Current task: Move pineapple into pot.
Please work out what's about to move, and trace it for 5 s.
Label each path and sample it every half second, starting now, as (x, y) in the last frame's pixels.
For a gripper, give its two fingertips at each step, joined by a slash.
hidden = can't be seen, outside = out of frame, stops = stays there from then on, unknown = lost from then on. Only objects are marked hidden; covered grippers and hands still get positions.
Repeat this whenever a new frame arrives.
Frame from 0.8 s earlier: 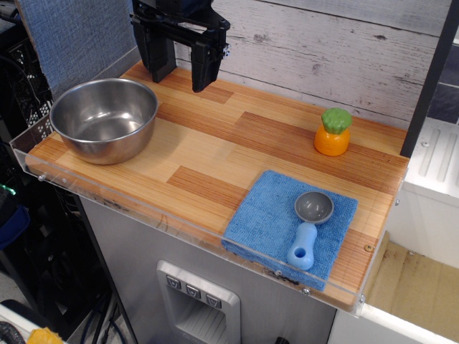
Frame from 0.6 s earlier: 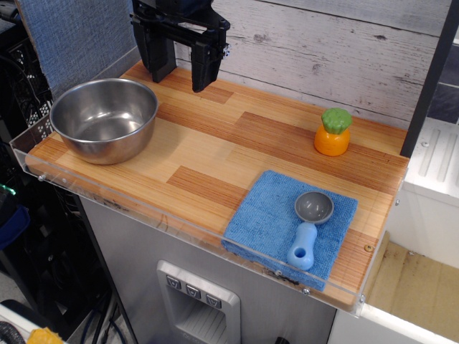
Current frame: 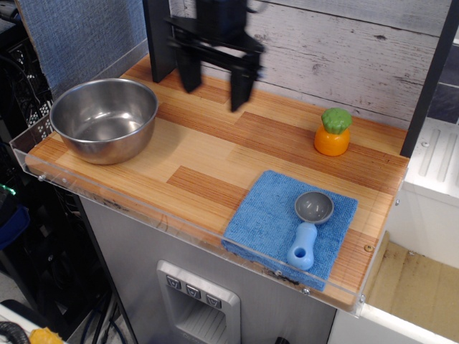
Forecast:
orange toy pineapple with green top: (333, 133) (333, 133) (333, 133) (333, 133) (332, 126) (332, 109) (298, 84) (205, 67) (139, 59) (123, 75) (113, 101)
black robot gripper: (189, 91)/(235, 110) (251, 94)/(298, 111) (296, 98)/(345, 115) (304, 115)/(351, 131) (309, 119)/(353, 134) (310, 103)/(348, 116) (280, 78)/(313, 90) (183, 64)/(215, 71) (115, 57)/(147, 61) (100, 72)/(130, 78) (88, 91)/(120, 99)

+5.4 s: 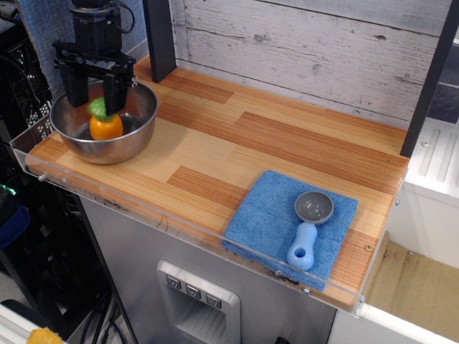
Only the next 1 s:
black robot gripper: (77, 105)/(112, 115) (100, 68)/(142, 84) (171, 27)/(214, 43)

